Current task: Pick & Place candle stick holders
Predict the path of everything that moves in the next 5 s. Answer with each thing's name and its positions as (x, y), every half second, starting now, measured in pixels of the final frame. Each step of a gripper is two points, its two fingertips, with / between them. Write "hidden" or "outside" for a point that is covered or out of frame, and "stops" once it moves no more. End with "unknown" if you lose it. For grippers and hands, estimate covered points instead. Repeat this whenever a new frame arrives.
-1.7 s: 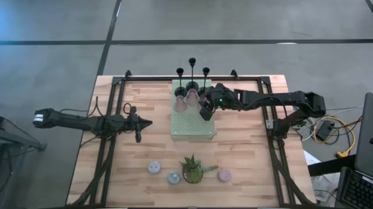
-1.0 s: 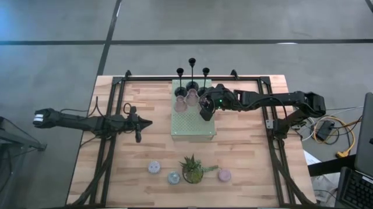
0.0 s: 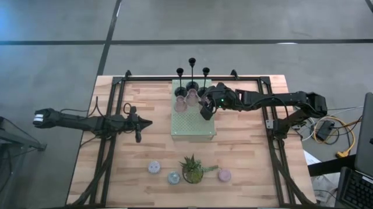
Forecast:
robot's right gripper: (198, 101)/(203, 95) (199, 99)/(204, 92) (216, 97)/(219, 90) (241, 125)/(240, 120) (246, 157)/(247, 150) (232, 176)/(234, 167) (227, 180)/(230, 170) (221, 181)/(226, 172) (220, 181)/(226, 171) (220, 181)/(227, 172) (225, 178)/(231, 168)

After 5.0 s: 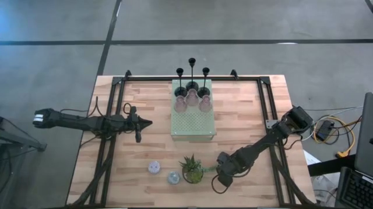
robot's right gripper: (225, 178)/(231, 168) (225, 174)/(232, 166) (222, 170)/(229, 162) (209, 148)/(216, 142) (204, 135)/(213, 130) (202, 130)/(211, 125) (198, 127)/(209, 121) (197, 120)/(208, 113) (209, 118)/(217, 111) (238, 122)/(237, 106) (264, 117)/(261, 100)

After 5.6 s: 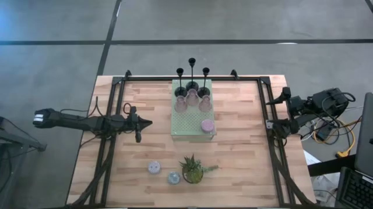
robot's left gripper: (152, 122)/(152, 122) (152, 122)/(152, 122) (151, 118)/(151, 119) (152, 120)/(152, 121) (138, 120)/(138, 121) (136, 129)/(136, 130) (128, 124)/(128, 125) (125, 138)/(124, 139) (128, 150)/(124, 157) (141, 152)/(135, 160) (146, 154)/(141, 165)

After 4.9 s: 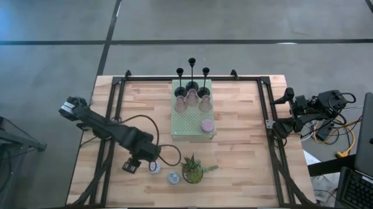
robot's left gripper: (144, 154)/(139, 163) (154, 157)/(146, 169) (159, 159)/(152, 171) (159, 163)/(152, 174) (162, 161)/(154, 173) (166, 164)/(157, 174) (166, 164)/(156, 173) (164, 163)/(157, 170) (164, 161)/(155, 170) (172, 165)/(159, 174) (172, 168)/(159, 175)

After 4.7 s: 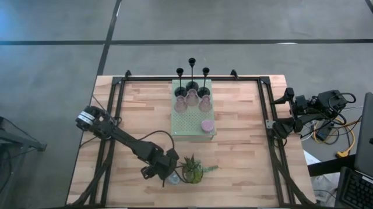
robot's left gripper: (172, 166)/(159, 174) (173, 169)/(160, 176) (173, 171)/(160, 177) (173, 170)/(160, 176) (174, 170)/(164, 175) (172, 168)/(164, 173) (173, 162)/(163, 169) (172, 158)/(161, 166) stops

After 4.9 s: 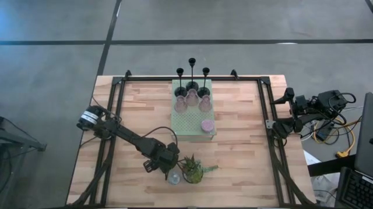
robot's left gripper: (172, 158)/(162, 165) (170, 156)/(160, 164) (169, 155)/(159, 163) (171, 156)/(162, 163) (170, 156)/(161, 163) (168, 152)/(160, 161) (173, 144)/(165, 154) (181, 124)/(176, 135) (192, 120)/(187, 131) (192, 116)/(188, 127) (195, 114)/(191, 125)

